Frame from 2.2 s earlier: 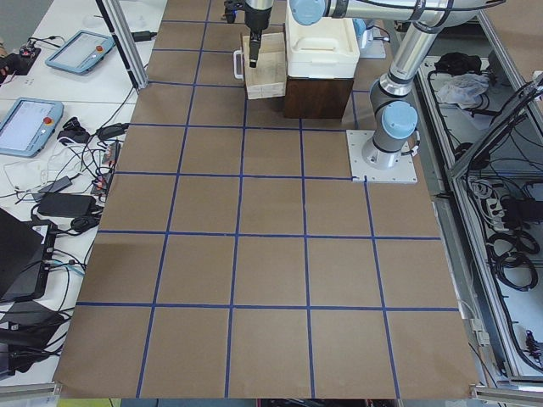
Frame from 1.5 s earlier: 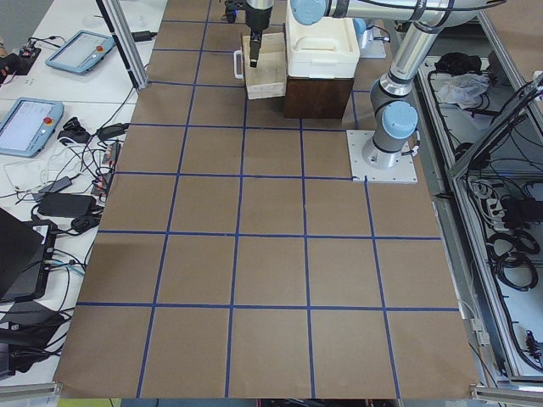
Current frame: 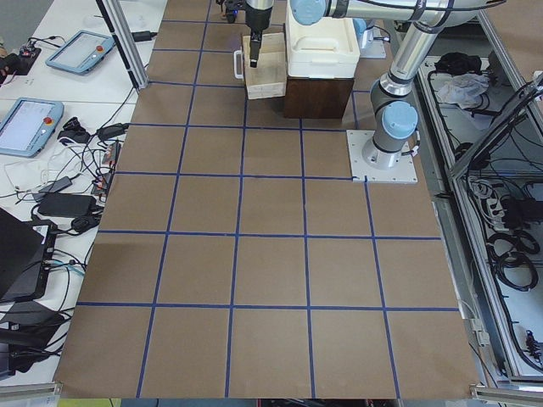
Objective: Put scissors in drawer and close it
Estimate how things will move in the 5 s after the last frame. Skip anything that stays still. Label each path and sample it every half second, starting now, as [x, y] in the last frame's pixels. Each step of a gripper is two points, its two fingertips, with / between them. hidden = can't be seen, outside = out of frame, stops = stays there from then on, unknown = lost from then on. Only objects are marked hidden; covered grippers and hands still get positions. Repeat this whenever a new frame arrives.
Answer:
orange-handled scissors: [223, 10] hidden hidden hidden hidden hidden hidden [260, 36] [261, 46] [263, 58] [264, 63]
right gripper: [221, 9]/[225, 9] outside outside outside outside outside outside [257, 33]/[260, 33] [259, 43]/[262, 43] [260, 55]/[264, 55] [259, 60]/[267, 59]

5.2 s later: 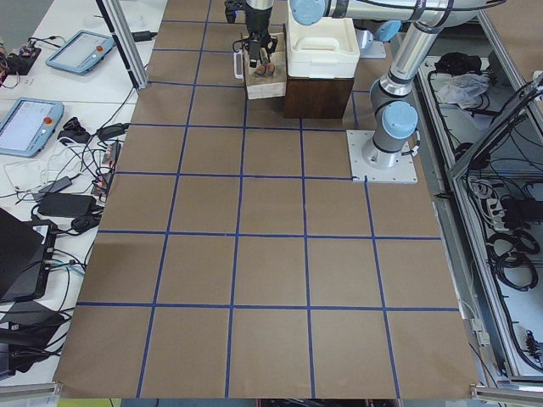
left gripper: [253, 67]/[254, 60] [247, 65]/[248, 58] [241, 63]/[242, 56] [234, 62]/[235, 55] [223, 64]/[224, 57] [213, 65]/[213, 59] [207, 69]/[207, 63] [218, 79]/[216, 72] [223, 80]/[221, 73] [228, 80]/[226, 74] [233, 81]/[231, 74]

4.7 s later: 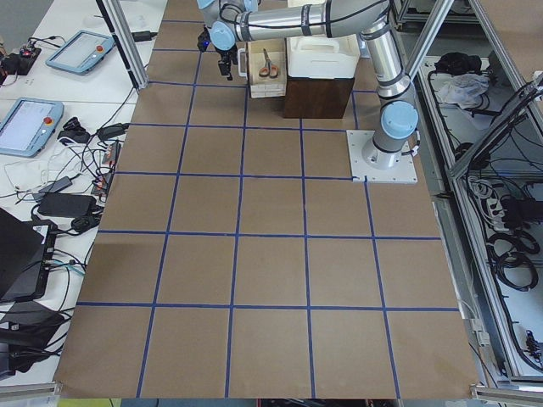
orange-handled scissors: [268, 66] [272, 66] [276, 66] [280, 65] [284, 65] [286, 65] hidden hidden hidden hidden hidden
wooden drawer with white handle: [268, 64] [272, 64] [276, 64] [280, 64] [284, 64] [288, 63] [291, 63] [295, 63] [298, 63] [300, 63] [302, 63]
left gripper: [230, 81]/[228, 74] [234, 81]/[232, 74] [238, 81]/[236, 74] [242, 81]/[240, 74] [246, 81]/[244, 74] [251, 81]/[248, 75] [254, 81]/[251, 75] [257, 81]/[255, 75] [261, 82]/[258, 75] [264, 82]/[261, 75] [267, 82]/[264, 75]

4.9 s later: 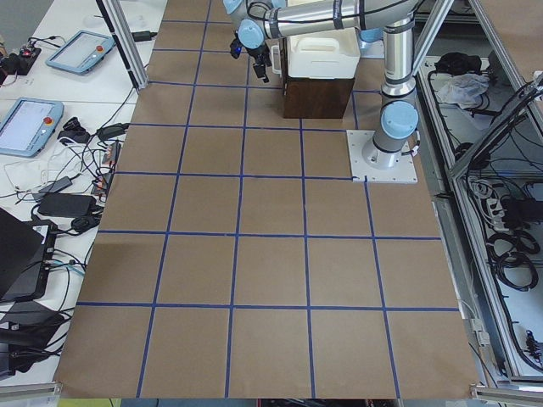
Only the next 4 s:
left gripper: [266, 82]/[264, 75] [268, 83]/[266, 76] [270, 83]/[267, 76] [265, 79]/[263, 73] [255, 72]/[253, 65] [246, 65]/[245, 58] [243, 59]/[243, 53] [244, 56]/[245, 50] [246, 53]/[247, 47]

